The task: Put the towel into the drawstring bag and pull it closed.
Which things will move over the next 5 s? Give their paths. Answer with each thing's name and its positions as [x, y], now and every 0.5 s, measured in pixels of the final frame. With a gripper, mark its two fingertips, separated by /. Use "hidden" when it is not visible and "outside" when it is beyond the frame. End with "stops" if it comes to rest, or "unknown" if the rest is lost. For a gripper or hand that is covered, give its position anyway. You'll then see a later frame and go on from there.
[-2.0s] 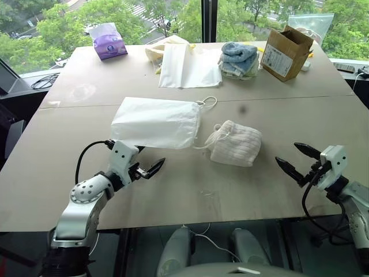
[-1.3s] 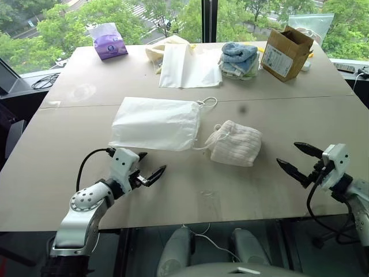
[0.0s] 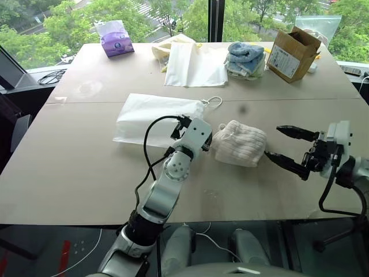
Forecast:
white drawstring bag: [160, 121] [155, 118] [153, 115] [150, 110] [153, 108] [155, 104] [153, 104] [161, 105] [163, 102] [168, 106] [141, 86]
pale pink ribbed towel: [239, 144] [239, 144] [239, 144] [236, 143] [231, 143] [232, 145] [235, 147] [238, 145] [218, 160] [203, 133] [202, 121]
left gripper: [189, 121]/[212, 130] [182, 123]/[188, 125] [176, 125]/[179, 126] [162, 114]/[164, 115] [159, 110]/[161, 111] [156, 104]/[159, 105] [153, 103]/[155, 104] [157, 98]/[159, 99] [162, 98]/[164, 100] [177, 111]/[179, 113] [192, 121]/[193, 122]
right gripper: [276, 128]/[264, 152] [278, 130]/[266, 154] [282, 127]/[266, 145] [264, 134]/[249, 144] [261, 117]/[251, 138] [231, 130]/[225, 152] [234, 137]/[230, 156] [234, 143]/[233, 147] [219, 154]/[217, 159] [205, 133]/[203, 136] [197, 117]/[195, 119]

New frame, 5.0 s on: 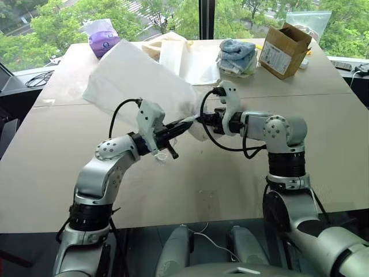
white drawstring bag: [141, 86] [161, 75] [163, 79] [164, 83] [160, 85] [161, 93] [166, 98] [180, 109] [186, 112] stops
pale pink ribbed towel: [202, 121] [212, 109] [211, 110] [211, 112] [202, 111] [194, 116] [192, 118] [198, 120] [203, 119] [202, 118] [195, 120]
left gripper: [192, 121]/[193, 122] [198, 112]/[200, 114] [201, 110]/[202, 112] [203, 108]/[205, 110] [202, 109]/[204, 110] [201, 112]/[202, 114] [203, 107]/[204, 109] [200, 100]/[201, 102] [199, 98]/[200, 99] [203, 96]/[204, 98] [208, 99]/[209, 100]
right gripper: [197, 117]/[195, 119] [212, 103]/[211, 106] [210, 104]/[209, 106] [209, 105]/[207, 107] [202, 107]/[201, 108] [197, 112]/[195, 114] [195, 111]/[194, 114] [207, 109]/[194, 110] [219, 111]/[204, 121] [217, 115]/[205, 130] [205, 107]/[200, 115]

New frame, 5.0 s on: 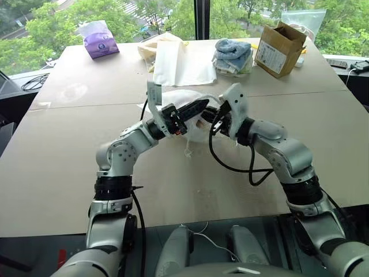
white drawstring bag: [187, 114] [187, 115] [189, 114] [191, 114] [192, 112] [193, 123] [193, 122] [193, 123] [202, 113] [224, 91] [223, 96]
left gripper: [208, 99]/[209, 100] [208, 95]/[209, 97] [208, 95]/[209, 96] [207, 94]/[209, 95] [206, 91]/[208, 92] [190, 114]/[201, 123] [206, 155]/[214, 177] [207, 164]/[212, 178] [189, 148]/[191, 150] [142, 95]/[144, 96] [142, 111]/[151, 117]
right gripper: [205, 107]/[200, 115] [217, 109]/[201, 121] [229, 108]/[218, 117] [236, 115]/[231, 120] [244, 118]/[243, 119] [254, 98]/[253, 100] [254, 98]/[252, 100] [254, 96]/[252, 98] [269, 92]/[268, 94] [308, 83]/[307, 84] [294, 111]/[289, 118]

